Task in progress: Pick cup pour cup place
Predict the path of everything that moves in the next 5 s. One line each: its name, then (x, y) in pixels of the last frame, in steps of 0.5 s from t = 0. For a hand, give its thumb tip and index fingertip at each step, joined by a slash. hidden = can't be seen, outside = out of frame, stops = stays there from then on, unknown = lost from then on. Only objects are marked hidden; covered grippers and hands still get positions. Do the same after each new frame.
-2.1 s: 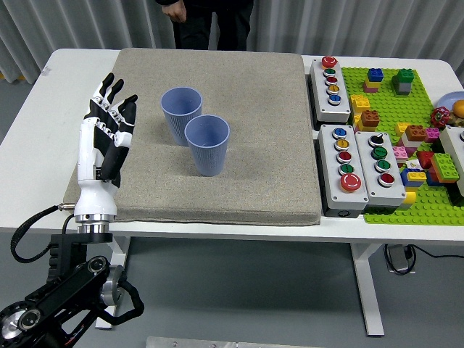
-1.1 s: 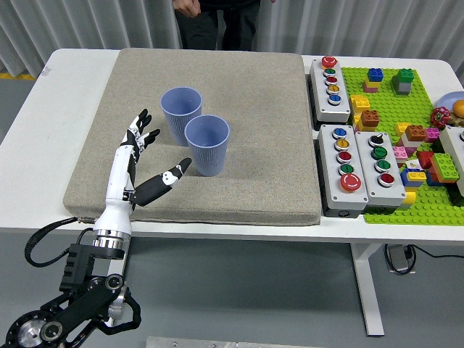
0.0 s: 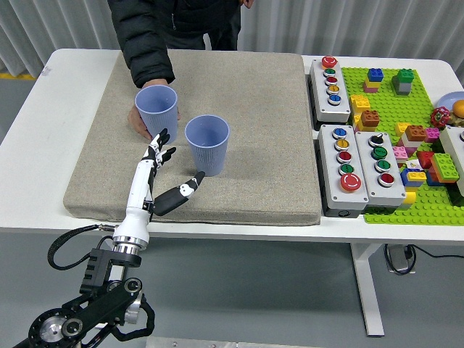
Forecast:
white and black robot hand: (203, 173)/(165, 130) (204, 176)/(168, 133) (208, 179)/(173, 137) (215, 179)/(181, 137) (219, 174)/(186, 133) (221, 169)/(188, 129) (222, 164)/(191, 124) (224, 162)/(193, 122) (228, 162)/(197, 122) (230, 158)/(201, 117) (231, 157)/(202, 117)
human hand on the left: (179, 117)/(151, 138) (152, 90)/(130, 112) (106, 97)/(102, 117) (107, 103)/(87, 120) (127, 59)/(119, 60) (165, 9)/(159, 12) outside outside outside outside outside
human hand on the right: (241, 4)/(248, 7) (241, 6)/(249, 9) (245, 7)/(253, 10) (247, 7)/(256, 10) (252, 7)/(259, 10) (257, 9)/(262, 12) outside outside outside outside outside

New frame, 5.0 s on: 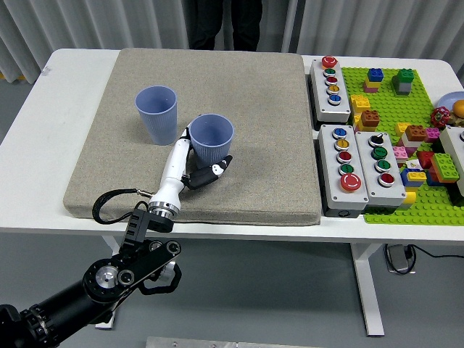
blue ribbed cup: (212, 142) (212, 144) (213, 147) (194, 128) (144, 94) (118, 79) (103, 83) (93, 94) (98, 105) (101, 96) (108, 83)
white and black robot hand: (231, 157)/(202, 117) (231, 157)/(207, 125) (234, 158)/(210, 130) (216, 138)/(189, 110) (169, 104)/(135, 78) (145, 90)/(109, 65) (129, 93)/(93, 68) (118, 105)/(83, 78) (122, 116)/(88, 88) (124, 110)/(92, 79) (129, 101)/(100, 66)

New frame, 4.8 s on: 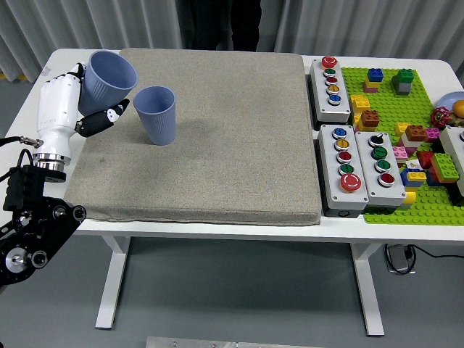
blue ribbed cup: (106, 84) (112, 82) (115, 80) (116, 80) (118, 80) (118, 79) (119, 79) (121, 80) (119, 81) (119, 77) (121, 72)
white and black robot hand: (128, 101)/(97, 67) (131, 101)/(105, 64) (132, 101)/(111, 62) (131, 102)/(113, 62) (130, 102)/(117, 61) (129, 102)/(119, 60) (129, 101)/(121, 59) (130, 101)/(123, 59) (127, 103)/(122, 60) (127, 99)/(124, 57) (128, 95)/(128, 52)

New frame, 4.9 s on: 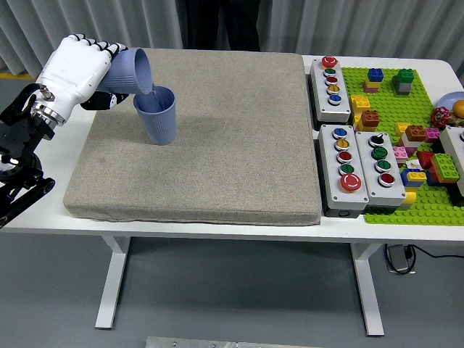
blue ribbed cup: (120, 71) (123, 77) (125, 80) (125, 78) (126, 77) (122, 70) (94, 49) (76, 44) (112, 84) (137, 119) (154, 147)
white and black robot hand: (128, 94)/(128, 51) (129, 99)/(131, 56) (130, 101)/(133, 59) (130, 100)/(134, 57) (132, 98)/(135, 55) (130, 92)/(129, 47) (115, 67)/(92, 27) (107, 52)/(64, 28) (141, 92)/(100, 73) (164, 125)/(126, 113) (177, 151)/(144, 141)

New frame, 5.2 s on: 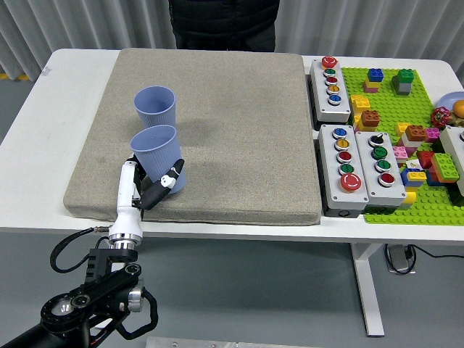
white and black robot hand: (182, 161)/(151, 149) (182, 162)/(151, 150) (181, 165)/(149, 152) (181, 165)/(150, 153) (182, 166)/(150, 153) (182, 164)/(151, 151) (183, 165)/(152, 151) (183, 165)/(152, 150) (186, 166)/(154, 151) (188, 166)/(156, 150) (190, 170)/(158, 151)

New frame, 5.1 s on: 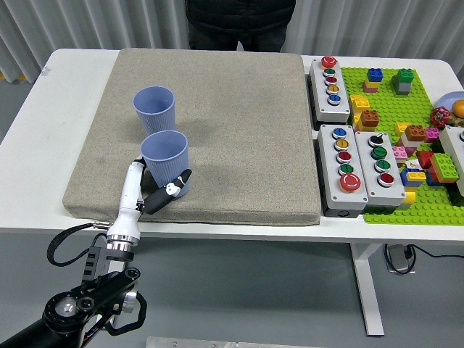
blue ribbed cup: (167, 162) (167, 165) (169, 167) (170, 167) (167, 170) (165, 173) stops
white and black robot hand: (190, 171)/(159, 152) (191, 174)/(160, 153) (191, 174)/(159, 149) (192, 173)/(159, 148) (191, 176)/(157, 148) (189, 178)/(154, 147) (191, 180)/(157, 144) (192, 183)/(160, 138) (191, 184)/(158, 137) (184, 186)/(150, 137) (179, 187)/(146, 133)

